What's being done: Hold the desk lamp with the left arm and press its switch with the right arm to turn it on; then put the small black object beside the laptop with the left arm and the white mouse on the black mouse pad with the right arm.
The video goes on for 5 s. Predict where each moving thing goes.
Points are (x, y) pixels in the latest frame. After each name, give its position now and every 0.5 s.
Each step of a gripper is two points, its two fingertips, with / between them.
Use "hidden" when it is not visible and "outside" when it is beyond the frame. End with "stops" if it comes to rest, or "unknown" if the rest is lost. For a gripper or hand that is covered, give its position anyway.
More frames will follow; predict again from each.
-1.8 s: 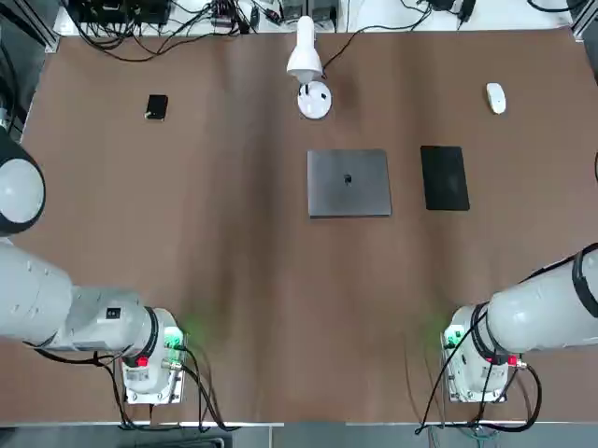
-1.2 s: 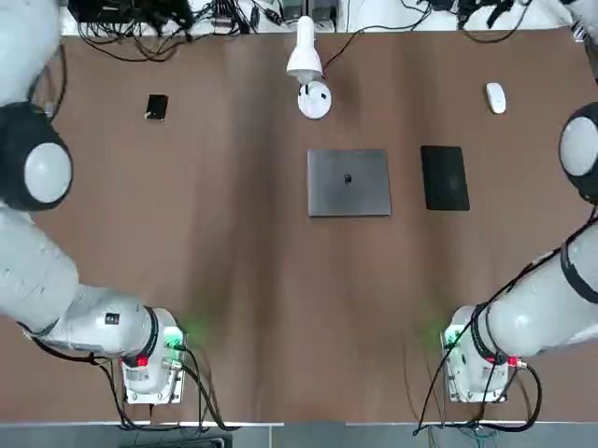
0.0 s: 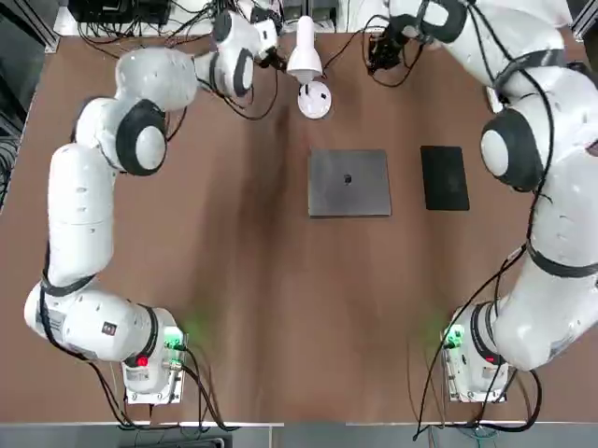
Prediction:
left gripper: (285, 69)/(289, 48) (307, 94)/(312, 72) (308, 92)/(313, 73) (310, 92)/(314, 75) (309, 91)/(313, 78) (309, 93)/(312, 85) stops
right gripper: (369, 72)/(374, 74) (348, 82)/(352, 84) (326, 90)/(330, 91) (325, 88)/(329, 90) (325, 88)/(329, 90) (323, 91)/(327, 93) (321, 93)/(325, 95) (320, 93)/(324, 95) (321, 89)/(325, 91) (322, 81)/(326, 83) (323, 82)/(327, 84)

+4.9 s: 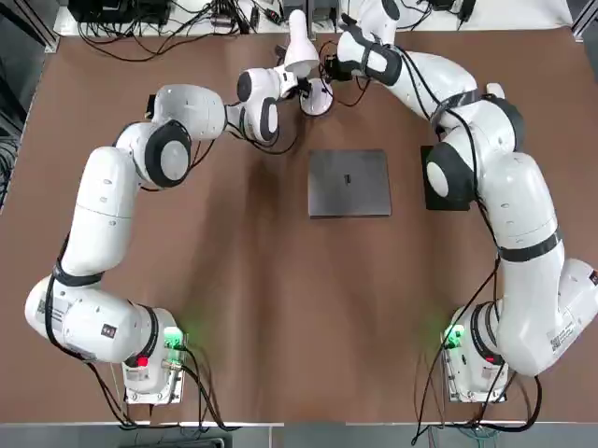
left gripper: (308, 92)/(311, 85) (308, 92)/(311, 85) (308, 92)/(311, 85) (308, 92)/(311, 85) (308, 92)/(311, 85) (308, 92)/(311, 85) (309, 95)/(312, 86) (304, 102)/(306, 89) (292, 108)/(290, 91) (280, 114)/(273, 93) (241, 103)/(242, 88)
right gripper: (323, 81)/(327, 83) (323, 85)/(327, 87) (323, 85)/(327, 87) (322, 87)/(326, 89) (320, 89)/(324, 91) (318, 92)/(321, 94) (325, 85)/(329, 87) (359, 69)/(367, 71) (406, 62)/(422, 63) (453, 55)/(477, 56) (470, 65)/(495, 65)

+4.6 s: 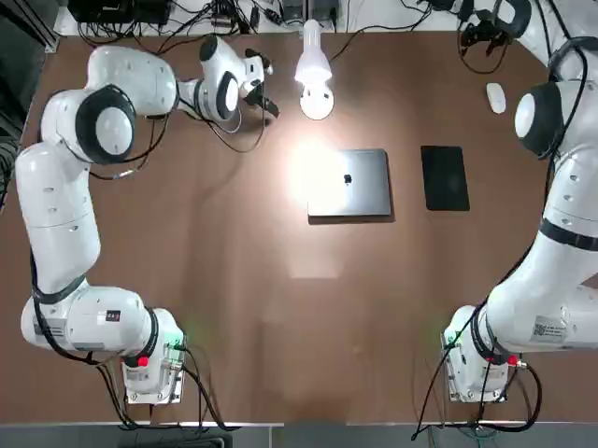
small black box: hidden hidden hidden (157, 107) (157, 107) (157, 107) (157, 107) (155, 105) (160, 94) (187, 106) (234, 133)
white computer mouse: (496, 98) (496, 98) (496, 98) (495, 98) (493, 98) (491, 97) (479, 93) (465, 118) (456, 151) (447, 164) (447, 167)
left gripper: (278, 116)/(270, 93) (232, 100)/(236, 86) (186, 84)/(201, 79) (156, 79)/(178, 80) (150, 90)/(173, 93) (144, 101)/(168, 106) (145, 107)/(167, 110) (145, 105)/(166, 108) (149, 95)/(170, 98) (177, 107)/(198, 109) (223, 133)/(244, 133)
right gripper: (462, 53)/(488, 54) (472, 68)/(497, 67) (481, 83)/(506, 81) (486, 92)/(509, 89) (483, 93)/(505, 90) (481, 95)/(501, 91) (469, 91)/(489, 88) (455, 114)/(475, 111) (446, 147)/(466, 145) (437, 161)/(458, 159) (436, 163)/(457, 161)

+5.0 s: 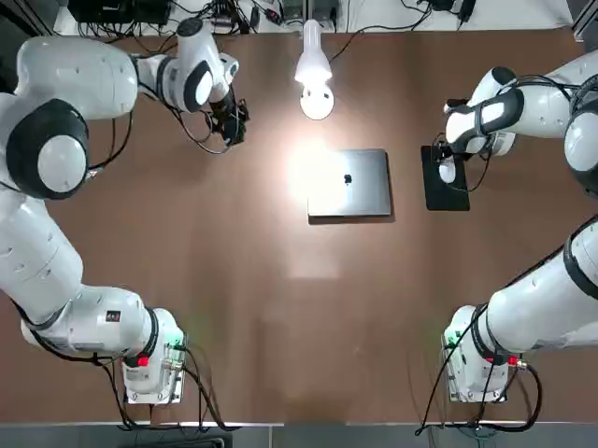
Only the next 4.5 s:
small black box: (234, 133) (261, 155) (273, 161) stops
left gripper: (223, 133)/(244, 133) (250, 156)/(272, 155) (263, 162)/(284, 161) (267, 168)/(289, 167) (264, 165)/(291, 163) (240, 145)/(268, 143) (199, 98)/(228, 96) (158, 52)/(189, 49) outside outside
right gripper: (436, 163)/(457, 161) (434, 163)/(461, 161) (443, 126)/(468, 126) (495, 28)/(527, 26) outside outside outside (500, 20)/(533, 19) (505, 16)/(539, 15) (505, 16)/(539, 15)

